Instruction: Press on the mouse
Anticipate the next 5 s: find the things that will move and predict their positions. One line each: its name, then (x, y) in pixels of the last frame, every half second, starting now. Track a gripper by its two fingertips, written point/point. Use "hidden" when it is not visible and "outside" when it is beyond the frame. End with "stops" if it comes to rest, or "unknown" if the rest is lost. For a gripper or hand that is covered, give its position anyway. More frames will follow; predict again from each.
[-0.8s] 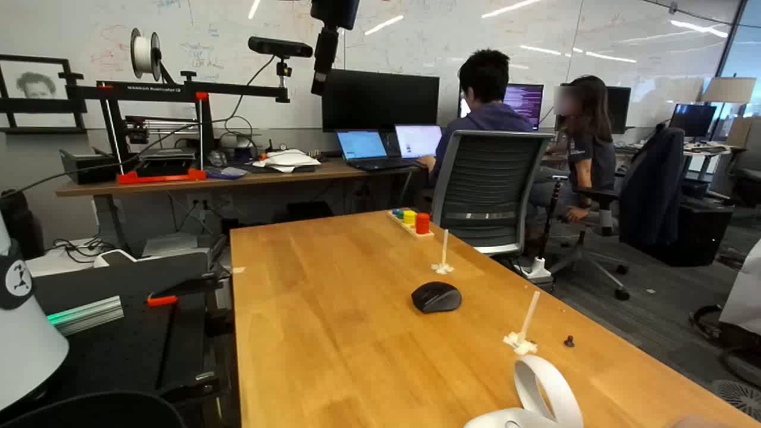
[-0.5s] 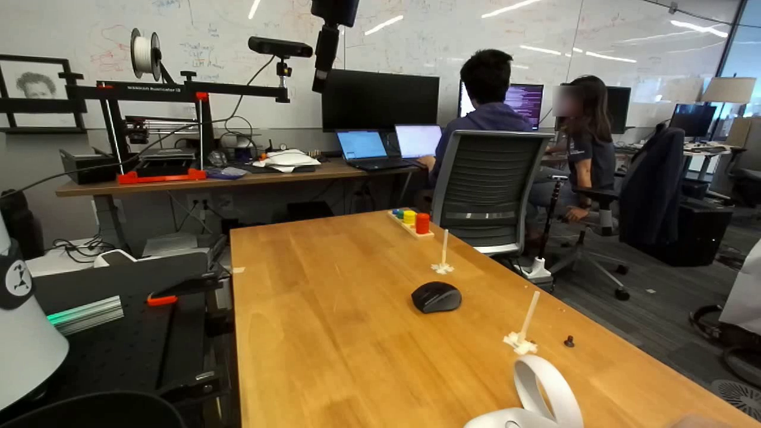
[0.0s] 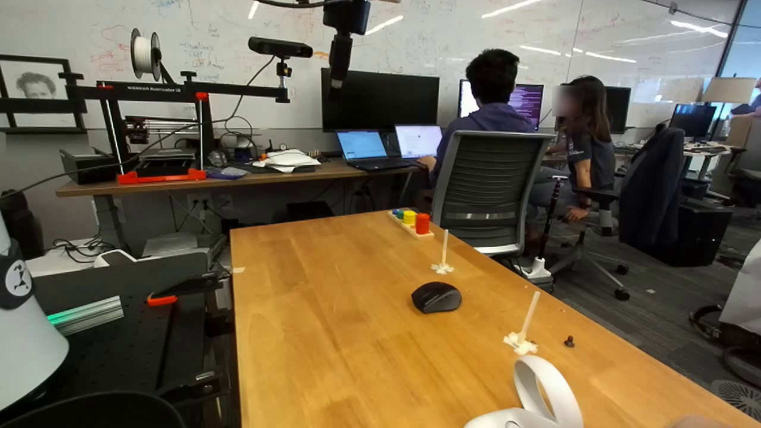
gripper: (334, 102)/(332, 95) (403, 125)/(396, 120) (434, 149)/(429, 148) (430, 182)/(430, 182) (415, 218)/(415, 218) (413, 249)/(413, 249) (416, 265)/(416, 265) (412, 282)/(412, 282) (418, 299)/(418, 299) (426, 300)/(426, 299) (430, 275)/(430, 275)

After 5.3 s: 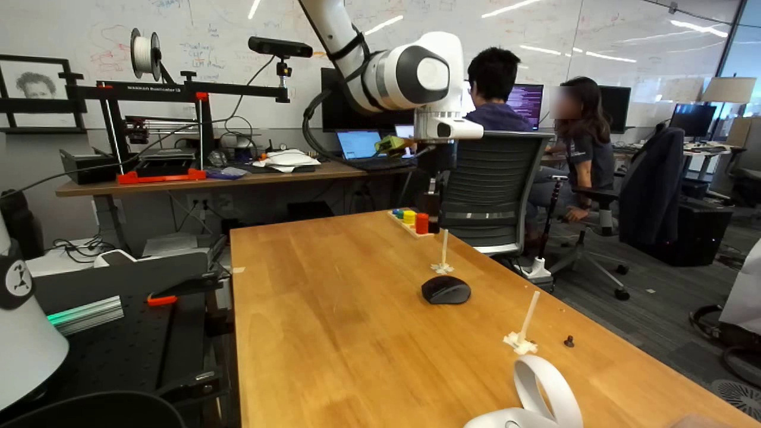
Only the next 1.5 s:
gripper: (435, 234)/(435, 234) (411, 165)/(411, 165) (391, 129)/(391, 129) (388, 118)/(389, 114)

